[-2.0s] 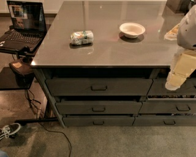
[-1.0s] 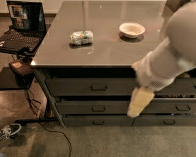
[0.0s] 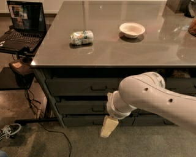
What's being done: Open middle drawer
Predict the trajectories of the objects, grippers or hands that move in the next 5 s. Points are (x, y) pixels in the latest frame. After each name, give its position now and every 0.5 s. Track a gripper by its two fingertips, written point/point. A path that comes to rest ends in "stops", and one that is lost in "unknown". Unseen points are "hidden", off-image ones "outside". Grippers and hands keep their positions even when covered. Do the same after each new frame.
robot gripper: (109, 94)/(104, 136) (111, 95)/(104, 135) (114, 95)/(105, 133) (116, 96)/(106, 132) (116, 95)/(107, 131) (122, 97)/(111, 128) (122, 99)/(109, 129) (122, 105)/(110, 134) (123, 105)/(111, 134) (124, 97)/(113, 126) (126, 94)/(115, 123)

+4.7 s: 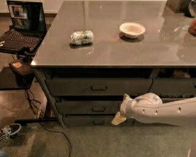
robot gripper: (125, 94)/(114, 124) (126, 95)/(116, 122) (126, 95)/(116, 122) (125, 96)/(116, 123) (125, 96)/(115, 123) (123, 96)/(114, 122) (122, 97)/(113, 122) (122, 98)/(114, 121) (122, 100)/(116, 116) (122, 101)/(118, 112) (122, 101)/(119, 110)

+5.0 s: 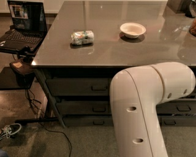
gray drawer with metal handle: (99, 106) (99, 107) (99, 108) (99, 108) (99, 110) (99, 112) stops
robot gripper: (122, 101)/(119, 110) (123, 102)/(120, 111) (123, 103)/(120, 113) (123, 104)/(120, 114) (123, 107)/(120, 118) (124, 110)/(120, 121) (124, 110)/(121, 121) (125, 113)/(121, 124) stops

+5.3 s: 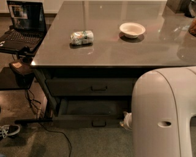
gray drawer with metal handle: (99, 113) (99, 114) (99, 114) (99, 115) (99, 116) (99, 118) (99, 118) (99, 119) (99, 120) stops
robot gripper: (124, 113)/(120, 123) (124, 113)/(120, 124) (124, 114)/(120, 125) (125, 117)/(121, 128) (125, 119)/(121, 130) (125, 121)/(121, 133) (125, 122)/(122, 134) (125, 124)/(122, 136) (125, 125)/(122, 136) (125, 126)/(123, 137) (126, 127)/(124, 139)

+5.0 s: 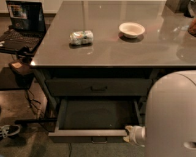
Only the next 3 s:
gray drawer with metal handle: (99, 121) (99, 124) (99, 127) (99, 130) stops
robot gripper: (126, 127)/(124, 139) (127, 136)/(126, 145) (128, 144)/(127, 151) (130, 151)/(129, 155) (132, 149)/(129, 156) (134, 143)/(128, 156) (136, 138)/(127, 156)

